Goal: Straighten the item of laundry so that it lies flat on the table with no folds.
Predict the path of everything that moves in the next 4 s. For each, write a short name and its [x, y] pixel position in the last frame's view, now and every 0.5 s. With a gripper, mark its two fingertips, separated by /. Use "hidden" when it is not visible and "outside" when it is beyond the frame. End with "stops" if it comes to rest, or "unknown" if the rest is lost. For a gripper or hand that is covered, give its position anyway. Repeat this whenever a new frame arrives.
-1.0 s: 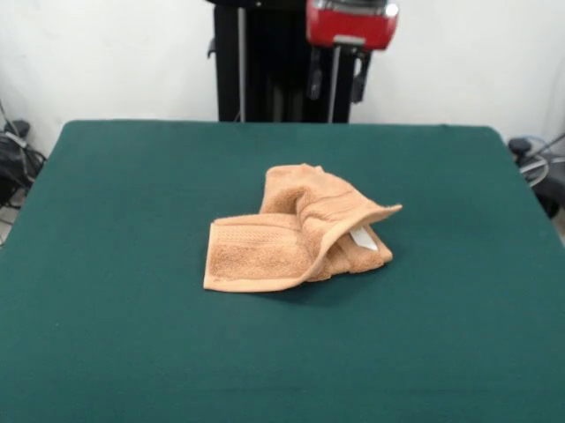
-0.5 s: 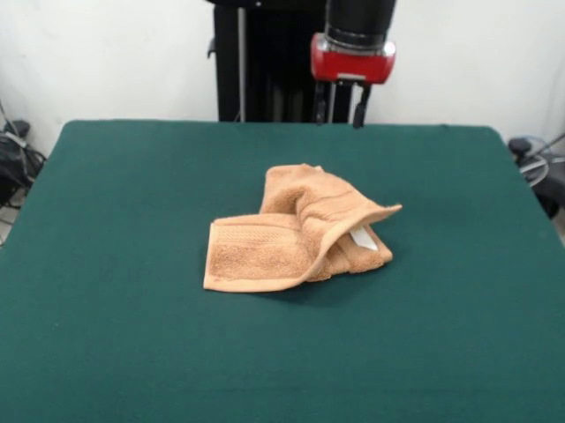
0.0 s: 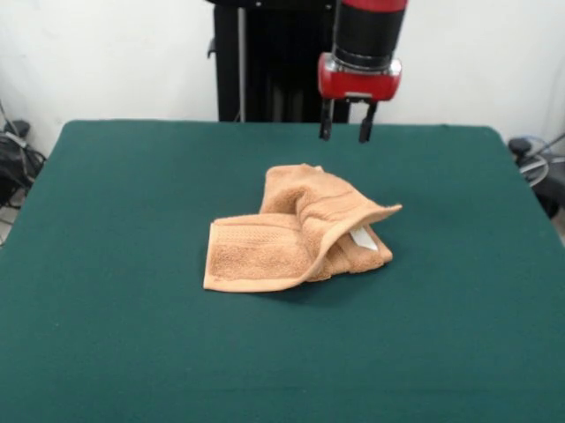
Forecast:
gripper: [324, 139]/[364, 142] [328, 157]/[367, 160] [328, 174]/[368, 176] [328, 192]/[367, 195] [329, 204]/[365, 209] [339, 205]/[377, 208] [341, 200]/[382, 201] [342, 186]/[385, 188] [341, 177]/[385, 180]

